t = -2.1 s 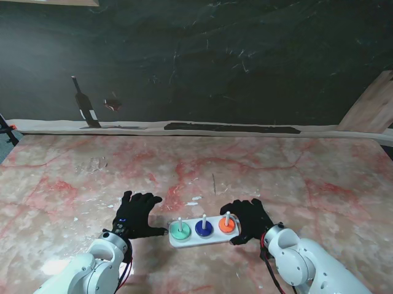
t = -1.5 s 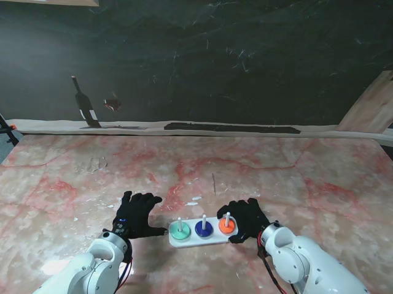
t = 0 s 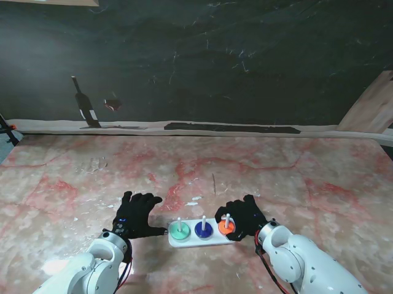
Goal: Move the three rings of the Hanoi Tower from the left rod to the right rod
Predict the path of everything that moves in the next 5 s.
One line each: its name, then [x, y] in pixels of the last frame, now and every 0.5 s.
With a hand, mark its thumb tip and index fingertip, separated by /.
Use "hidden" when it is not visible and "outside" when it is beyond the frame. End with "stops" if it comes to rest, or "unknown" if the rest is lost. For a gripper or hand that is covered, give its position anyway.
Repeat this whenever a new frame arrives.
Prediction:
orange ring: [226, 227] [227, 227] [227, 227] [228, 227] [228, 225] [227, 225] [228, 220] [221, 210] [215, 205] [207, 206] [205, 209]
right robot hand: [227, 236]/[217, 220] [227, 236]/[218, 220] [227, 236]/[219, 220] [229, 236]/[220, 220] [229, 234]/[219, 219] [228, 234]/[218, 219] [229, 229]/[219, 214] [222, 219]/[212, 204] [215, 214]/[205, 198] [209, 215]/[197, 200] [207, 218]/[195, 204]

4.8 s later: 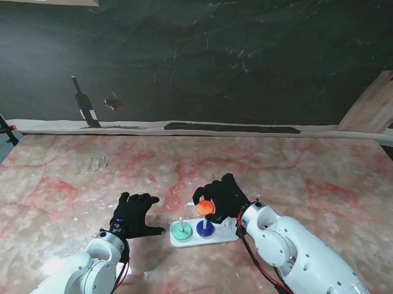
orange ring: [205, 208] [204, 211] [205, 214] [205, 216] [205, 222] [205, 227] stops
left robot hand: [165, 232]/[158, 200] [165, 232]/[158, 200] [165, 232]/[158, 200] [165, 232]/[158, 200] [165, 232]/[159, 200] [168, 234]/[163, 201] [177, 241]/[176, 205] [184, 244]/[186, 209] [185, 244]/[187, 212] [185, 243]/[187, 214] [184, 245]/[188, 215]
right robot hand: [207, 217]/[195, 202] [206, 220]/[195, 206] [207, 222]/[195, 208] [207, 225]/[195, 211] [207, 227]/[193, 210] [211, 227]/[196, 207] [223, 223]/[215, 199] [232, 224]/[229, 200] stops

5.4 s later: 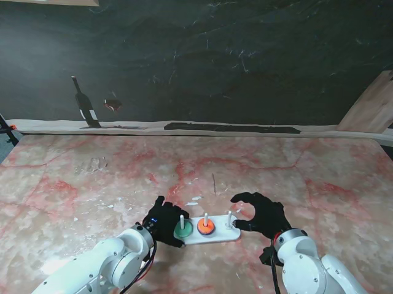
left robot hand: [184, 246]/[189, 216] [184, 244]/[188, 215] [184, 243]/[187, 213] [188, 242]/[190, 214] [189, 240]/[190, 215] [189, 238]/[191, 216] [187, 238]/[188, 216] stops

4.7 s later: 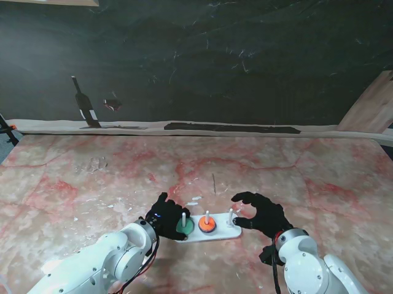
green ring: [184, 226] [183, 226] [182, 224] [181, 219] [181, 214] [185, 209] [203, 205] [220, 205] [228, 203] [228, 206] [230, 208]
left robot hand: [186, 238]/[189, 216] [185, 237]/[188, 215] [184, 235]/[187, 213] [183, 231]/[186, 208] [183, 226]/[186, 202] [187, 222]/[191, 198] [204, 217]/[209, 195] [220, 216]/[225, 194] [228, 214]/[234, 192] [228, 217]/[234, 195] [229, 220]/[235, 198]
right robot hand: [233, 221]/[232, 200] [233, 221]/[232, 200] [233, 221]/[232, 200] [233, 221]/[232, 199] [234, 221]/[233, 199] [237, 221]/[236, 200] [248, 222]/[247, 202] [256, 225]/[257, 205] stops

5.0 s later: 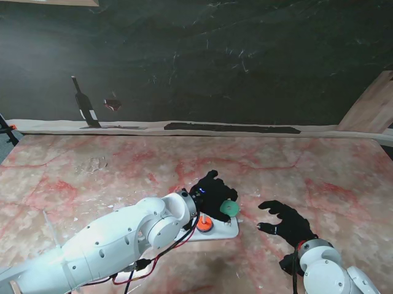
green ring: [230, 208] [229, 211] [229, 213] [228, 214] [227, 220] [227, 224] stops
left robot hand: [229, 220]/[235, 198] [229, 222]/[235, 201] [229, 224]/[235, 203] [227, 225]/[235, 204] [226, 225]/[235, 200] [219, 227]/[230, 200] [209, 231]/[221, 204] [201, 234]/[215, 208] [200, 235]/[213, 212] [200, 235]/[213, 214] [200, 234]/[212, 216]

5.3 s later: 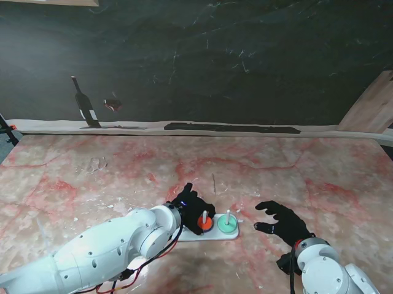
orange ring: [205, 223] [205, 223] [205, 222] [206, 220] [205, 221] [205, 220] [206, 219] [206, 216] [206, 212] [203, 207] [200, 205]
left robot hand: [201, 233]/[212, 216] [202, 233]/[212, 216] [202, 233]/[212, 215] [202, 232]/[213, 214] [202, 232]/[213, 214] [202, 232]/[213, 214] [203, 231]/[213, 212] [203, 228]/[214, 209] [203, 223]/[214, 205] [201, 220]/[211, 201] [197, 217]/[208, 198]

